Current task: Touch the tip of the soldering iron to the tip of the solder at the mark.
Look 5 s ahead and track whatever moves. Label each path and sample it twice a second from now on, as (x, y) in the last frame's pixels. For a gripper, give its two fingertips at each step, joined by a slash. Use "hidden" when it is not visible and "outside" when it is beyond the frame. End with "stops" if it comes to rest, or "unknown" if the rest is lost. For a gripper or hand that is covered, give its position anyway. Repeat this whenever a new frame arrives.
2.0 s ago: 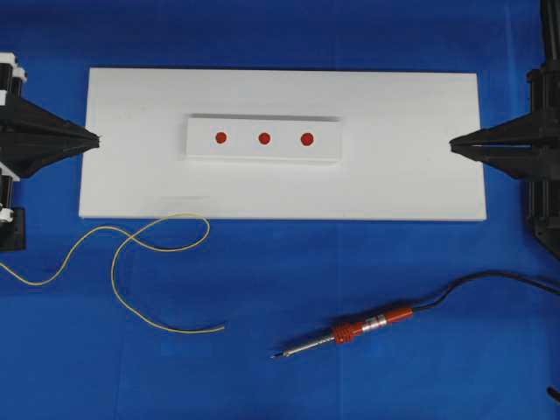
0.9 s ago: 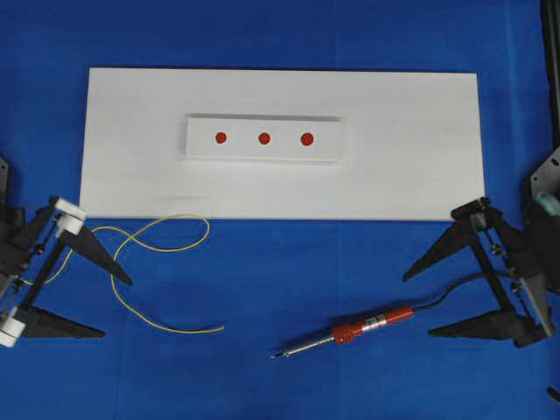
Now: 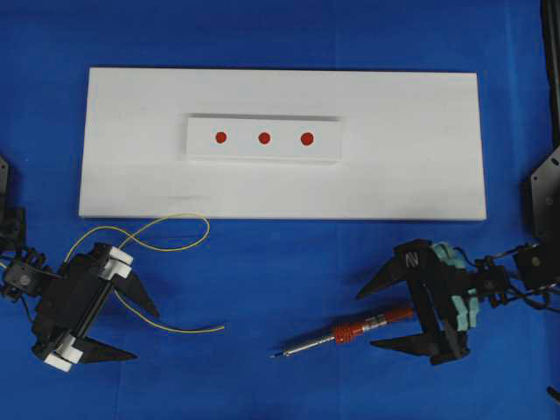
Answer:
yellow solder wire: (118, 260) (118, 260) (118, 264) (118, 264) (118, 265) (120, 259) (130, 226) (134, 208) (132, 207) (124, 206) (124, 206)
red-handled soldering iron: (352, 330) (352, 330) (350, 327) (354, 330) (357, 305) (359, 269) (356, 184) (356, 144) (355, 144) stops
robot's left gripper: (157, 314)/(128, 363) (163, 322)/(141, 362) (155, 331)/(153, 336) (157, 336)/(155, 342) (140, 333)/(138, 339) (164, 285)/(163, 292) (184, 203)/(184, 209) (189, 162)/(189, 168) (187, 159)/(188, 165) (166, 156)/(167, 162) (171, 160)/(172, 166)
robot's right gripper: (378, 350)/(363, 294) (367, 347)/(356, 304) (364, 333)/(362, 326) (368, 334)/(366, 327) (381, 320)/(379, 312) (370, 276)/(369, 268) (367, 182)/(368, 174) (366, 157)/(368, 150) (365, 156)/(367, 149) (360, 155)/(362, 148) (360, 155)/(362, 148)

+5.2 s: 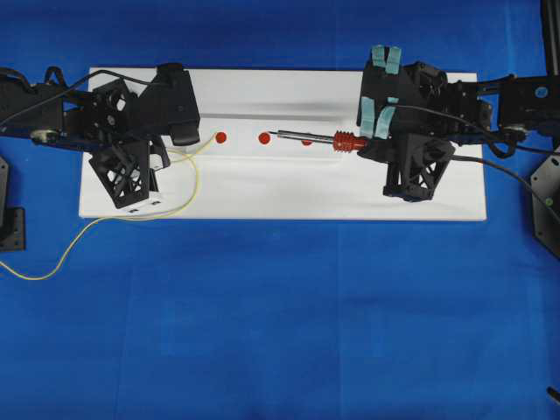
red-handled soldering iron: (351, 143) (351, 143) (326, 134) (302, 131) (299, 137) stops
robot's left gripper: (172, 161)/(173, 167) (175, 166)/(176, 171) (174, 166)/(175, 172) (174, 166)/(175, 172) (174, 166)/(175, 172) (174, 166)/(175, 172) (174, 166)/(175, 172) (174, 166)/(175, 172) (174, 166)/(175, 172) (174, 166)/(175, 172) (160, 160)/(161, 165)
robot's right gripper: (361, 155)/(362, 148) (360, 154)/(362, 147) (336, 145)/(338, 138) (307, 140)/(309, 133) (305, 147)/(306, 140) stops

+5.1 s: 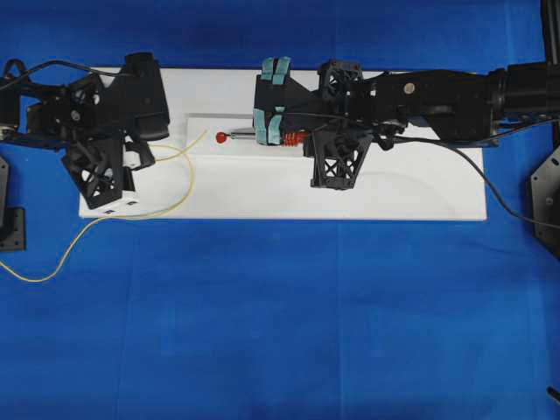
red-handled soldering iron: (298, 138) (319, 134) (340, 129) (353, 127) (353, 127) (353, 128) (353, 134) (348, 139) (344, 140) stops
robot's left gripper: (156, 160)/(157, 165) (154, 160)/(155, 166) (155, 160)/(156, 165) (172, 158)/(173, 163) (218, 162)/(220, 168) (225, 165)/(226, 170) stops
robot's right gripper: (304, 147)/(306, 140) (322, 134)/(323, 126) (365, 139)/(367, 132) (362, 139)/(364, 132) (363, 140)/(365, 132) (364, 140)/(366, 133) (364, 143)/(365, 136) (353, 150)/(355, 143) (352, 152)/(354, 145) stops

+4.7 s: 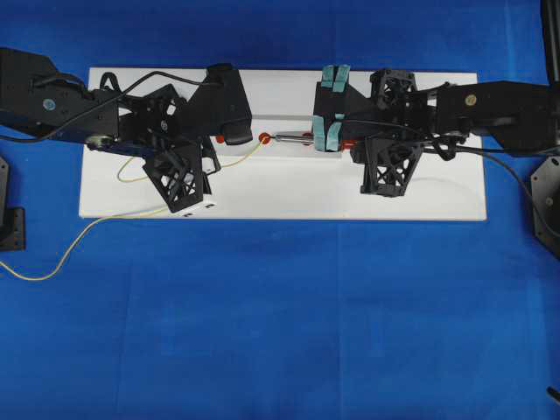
yellow solder wire: (128, 204) (128, 204) (128, 204) (127, 204) (127, 204) (125, 204) (121, 204) (121, 204) (124, 203) (132, 202) (140, 200)
red-handled soldering iron: (344, 143) (344, 143) (344, 143) (344, 143) (344, 143) (344, 142) (345, 140) (375, 133) (401, 132) stops
robot's left gripper: (223, 165)/(225, 171) (222, 166)/(223, 171) (222, 165)/(223, 171) (221, 166)/(223, 171) (222, 166)/(223, 171) (209, 161)/(211, 167) (172, 157)/(173, 163) (172, 157)/(173, 163) (173, 158)/(174, 164) (236, 163)/(237, 169) (268, 167)/(269, 172)
robot's right gripper: (352, 154)/(354, 147) (352, 154)/(354, 147) (353, 154)/(354, 147) (353, 154)/(354, 147) (353, 154)/(354, 147) (353, 154)/(355, 147) (353, 154)/(354, 147) (396, 144)/(398, 136) (412, 144)/(415, 137) stops

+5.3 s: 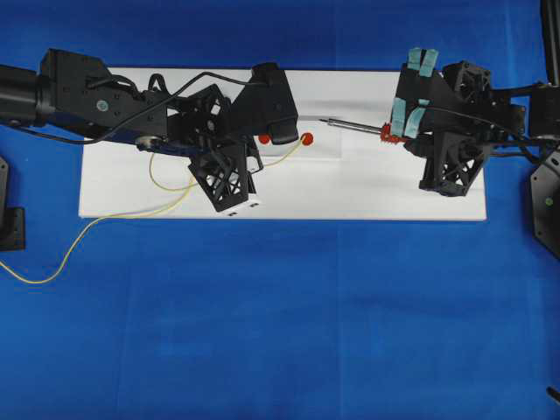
yellow solder wire: (145, 199) (145, 200) (145, 200) (144, 200) (145, 200) (145, 200) (145, 200) (145, 200) (145, 200) (142, 200) (127, 201)
red-handled soldering iron: (397, 134) (393, 139) (389, 144) (386, 148) stops
robot's left gripper: (267, 164)/(268, 169) (266, 166)/(268, 172) (265, 167)/(267, 172) (265, 167)/(267, 172) (265, 167)/(267, 172) (268, 167)/(269, 172) (267, 167)/(269, 172) (266, 167)/(267, 173) (266, 167)/(267, 172) (264, 165)/(265, 171) (207, 160)/(208, 166)
robot's right gripper: (408, 146)/(410, 139) (395, 160)/(397, 153) stops

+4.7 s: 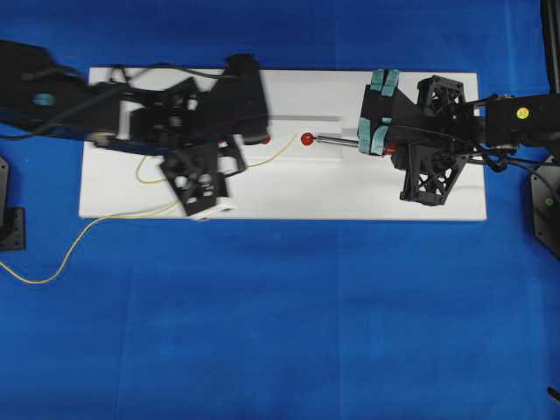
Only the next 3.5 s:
yellow solder wire: (140, 199) (125, 203) (121, 205) (119, 228) (118, 264) (119, 272) (120, 278) (120, 278)
red-handled soldering iron: (385, 147) (391, 142) (409, 132) (411, 173) (390, 251) (371, 289) (355, 319) (355, 319)
robot's left gripper: (249, 165)/(250, 170) (195, 163)/(196, 169) (168, 163)/(168, 169) (160, 203)/(160, 209) (157, 322)/(154, 328) (170, 327)/(168, 333) (173, 302)/(156, 355) (167, 251)/(150, 306)
robot's right gripper: (394, 159)/(396, 152) (394, 157)/(396, 150) (430, 143)/(432, 136) (423, 164)/(425, 157) (400, 283)/(399, 275) (371, 325)/(370, 318) (371, 344)/(366, 305) (389, 308)/(380, 251)

